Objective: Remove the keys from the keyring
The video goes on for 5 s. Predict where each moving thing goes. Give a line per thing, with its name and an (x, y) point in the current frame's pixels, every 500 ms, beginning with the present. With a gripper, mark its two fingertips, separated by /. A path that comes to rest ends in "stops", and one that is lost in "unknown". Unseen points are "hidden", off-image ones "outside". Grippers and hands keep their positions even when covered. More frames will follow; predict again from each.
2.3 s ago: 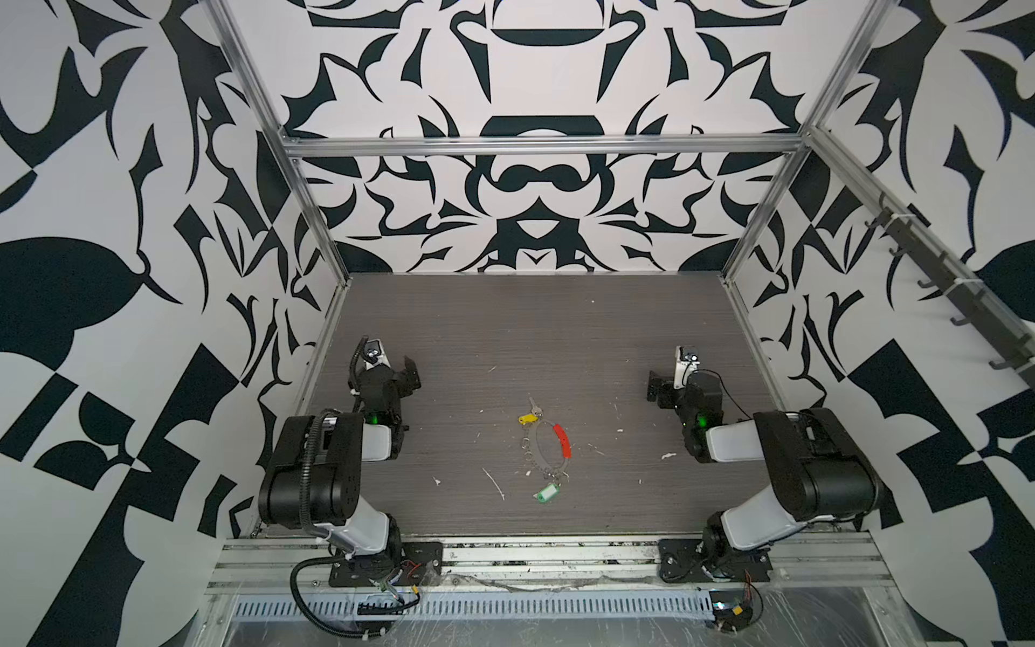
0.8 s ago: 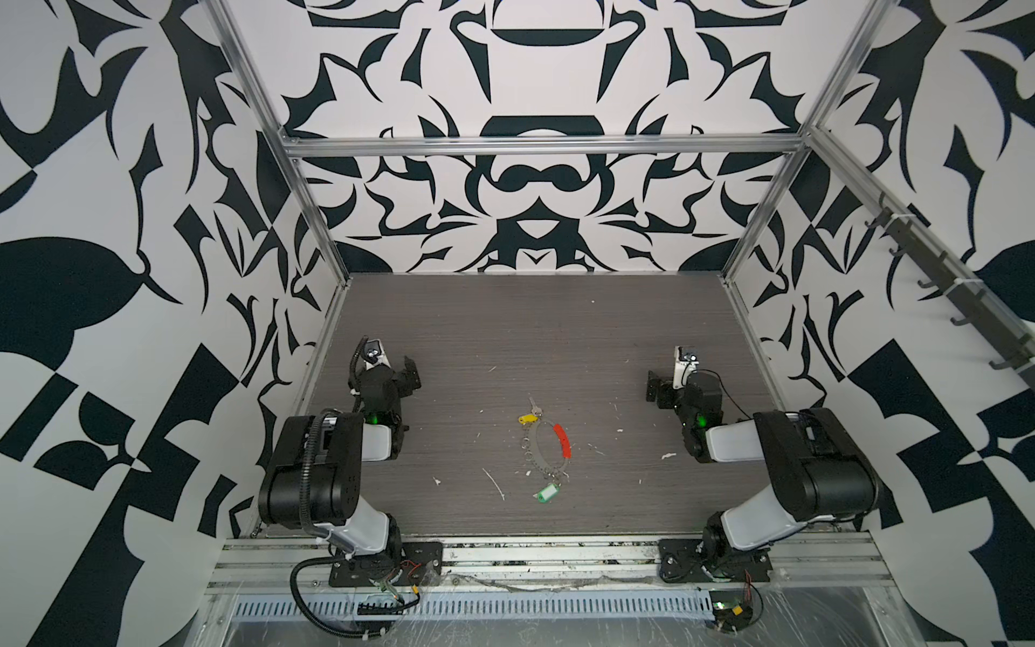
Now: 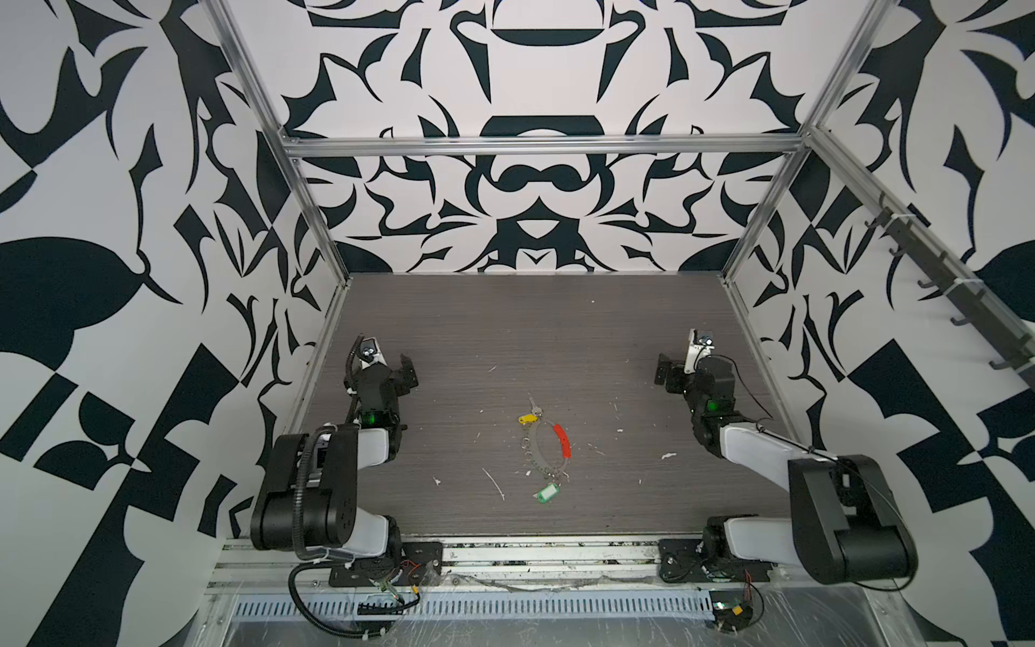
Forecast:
robot's left gripper: (360, 368)/(400, 356) (351, 338)/(390, 320) (358, 341)/(381, 313) (378, 348)/(388, 316) (448, 358)/(466, 340) (512, 406)/(531, 404) (532, 418)/(550, 421) (526, 441)/(551, 448) (512, 434)/(541, 440) stops
robot's right gripper: (663, 355)/(704, 358) (675, 344)/(711, 362) (656, 345)/(678, 371) (636, 356)/(649, 381) (605, 376)/(630, 385) (590, 407)/(615, 406) (592, 423)/(615, 422) (575, 456)/(598, 448) (553, 475)/(578, 458) (554, 482)/(574, 466) (553, 479)/(568, 467)

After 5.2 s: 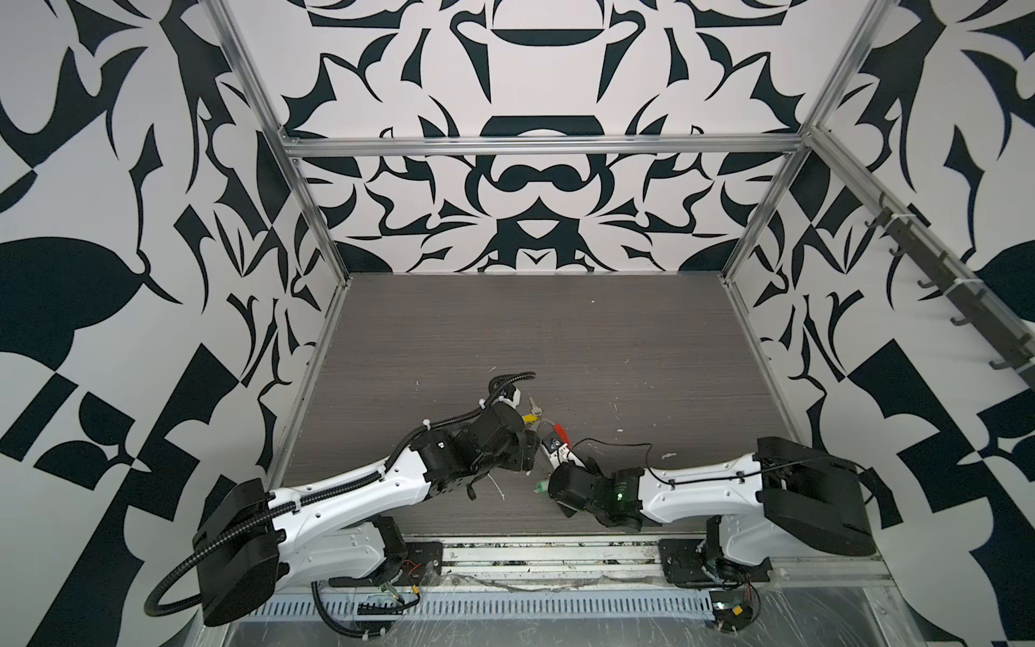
robot's right gripper: (555, 476)/(565, 468) (555, 471)/(565, 463) (556, 467)/(560, 464) (563, 461)/(578, 453) (553, 462)/(574, 458) (555, 462)/(575, 461) (553, 461)/(569, 461) (559, 462)/(568, 462) (573, 464)/(574, 464) (573, 467)/(576, 467) (572, 450)/(572, 450)

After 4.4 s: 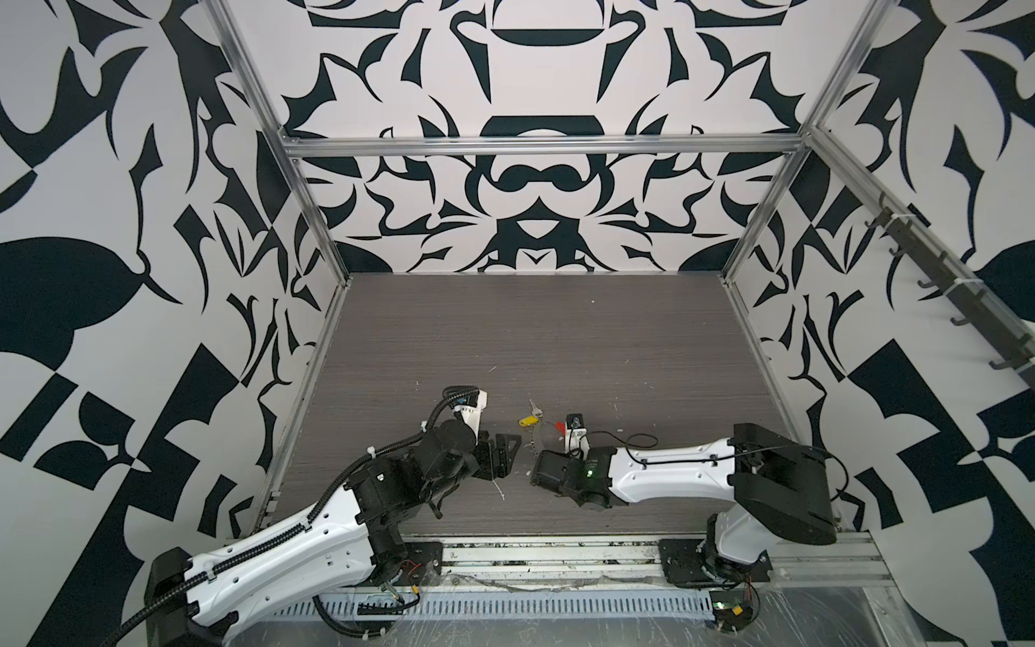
key with yellow tag: (530, 416) (534, 420) (552, 442) (529, 471) (536, 474) (543, 476) (549, 473) (549, 468) (548, 491) (551, 477) (547, 476)
key with green tag: hidden hidden hidden hidden hidden (547, 468) (552, 457) (544, 444) (547, 468) (544, 458) (545, 458)
robot's left gripper: (490, 435)/(520, 440) (490, 436)/(521, 440) (489, 422)/(524, 429) (516, 421)/(531, 433) (526, 431)/(533, 440) (538, 437)/(543, 445) (537, 435)/(546, 451) (541, 440)/(544, 448) (536, 436)/(541, 446) (538, 434)/(543, 444) (540, 430)/(543, 438)
robot's right gripper: (572, 466)/(576, 466) (574, 457)/(574, 457) (568, 430)/(568, 430) (550, 450)/(550, 450) (545, 448)/(545, 448) (546, 442)/(546, 442) (547, 437)/(547, 437) stops

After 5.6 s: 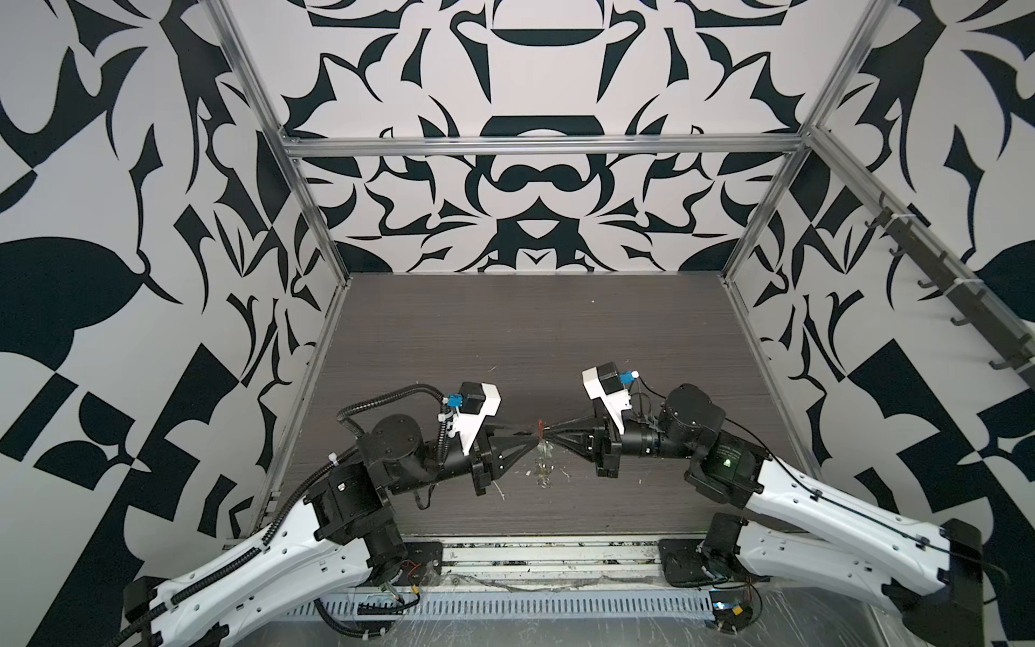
key with yellow tag: (543, 476) (550, 469) (545, 467) (547, 479) (551, 472) (550, 469) (560, 459) stops

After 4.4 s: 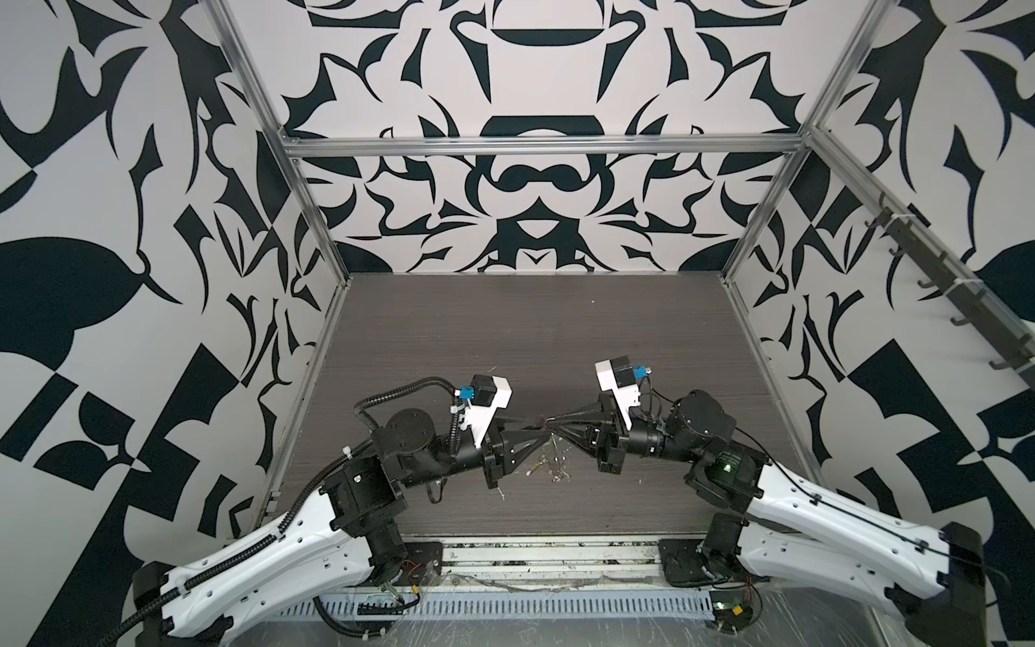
robot's left gripper: (543, 422)/(548, 433) (547, 427)/(547, 428) (538, 414)/(538, 414) (532, 407)/(548, 433) (541, 414)/(551, 433) (548, 419)/(555, 431) (551, 419)/(551, 419) (546, 415)/(546, 415) (533, 408)/(543, 424) (538, 424)/(548, 445) (546, 439)/(547, 443)
robot's right gripper: (549, 423)/(549, 423) (548, 419)/(548, 419) (548, 425)/(548, 425) (558, 422)/(558, 422) (557, 421)/(557, 421) (555, 423)/(555, 423) (555, 417)/(555, 417) (559, 422)/(559, 422) (564, 432)/(564, 432) (556, 444)/(556, 444) (555, 444)/(555, 444)

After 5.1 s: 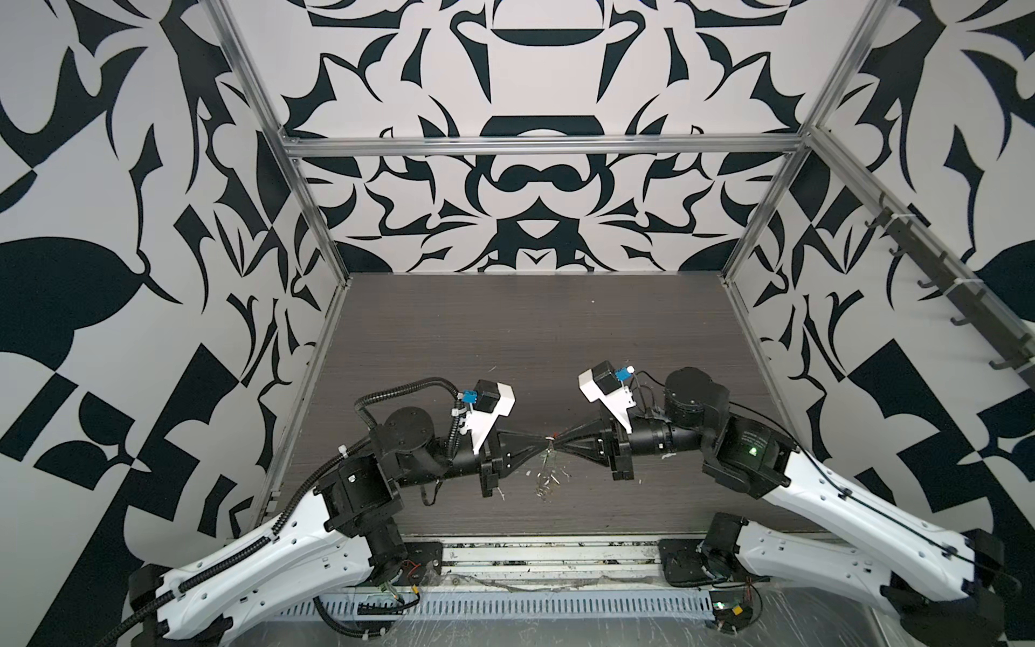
metal keyring with red grip: (550, 458) (543, 447) (535, 432) (534, 425) (535, 425) (534, 425) (539, 433) (540, 435) (541, 437) (540, 436) (535, 431)
key with yellow tag: (547, 484) (547, 470) (532, 456) (530, 456) (539, 455) (530, 453) (537, 461) (538, 464) (539, 467) (537, 466) (531, 459)
key with green tag: (550, 474) (543, 456) (535, 438) (530, 429) (532, 427) (535, 427) (543, 432) (543, 442) (543, 452) stops
robot's left gripper: (546, 440)/(547, 441) (538, 427)/(538, 427) (531, 412)/(531, 412) (530, 406)/(530, 406) (530, 405)/(530, 405) (530, 405)/(530, 406) (515, 409)/(524, 426) (535, 430)/(539, 439) (543, 438)/(543, 438) (528, 412)/(528, 412) (524, 401)/(524, 401)
robot's right gripper: (555, 443)/(555, 443) (572, 423)/(573, 404) (553, 414)/(558, 399) (540, 418)/(541, 405) (540, 414)/(540, 404) (537, 405)/(537, 405) (544, 414)/(544, 414) (546, 437)/(546, 437) (545, 435)/(545, 435) (557, 418)/(560, 399) (530, 396)/(532, 387)

